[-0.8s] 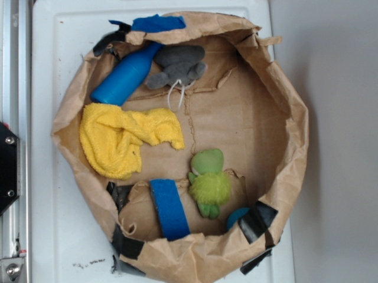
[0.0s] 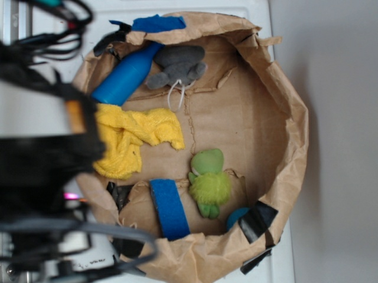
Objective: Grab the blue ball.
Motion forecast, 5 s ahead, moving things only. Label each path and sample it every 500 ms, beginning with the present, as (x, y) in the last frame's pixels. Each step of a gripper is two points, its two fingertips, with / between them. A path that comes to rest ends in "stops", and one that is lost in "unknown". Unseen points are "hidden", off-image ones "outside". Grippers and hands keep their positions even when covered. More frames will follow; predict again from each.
blue ball: (241, 222) (241, 222) (241, 222) (241, 222) (241, 222) (241, 222) (239, 225) (238, 228) (239, 231) (242, 234) (245, 235)
robot's right gripper: (73, 125)/(84, 219) (194, 120)/(176, 194) (208, 127)/(180, 196) (199, 121)/(174, 185) (200, 113)/(174, 170) (223, 167)/(197, 218) (224, 190)/(196, 241) (248, 188)/(221, 238) (245, 196)/(218, 245) (252, 211)/(224, 260) (257, 216)/(233, 263)

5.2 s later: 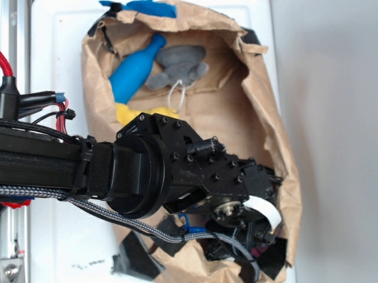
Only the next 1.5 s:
robot's right gripper: (256, 218)/(234, 260) (252, 225)/(236, 256) (228, 174)/(216, 203) (199, 122)/(192, 156)

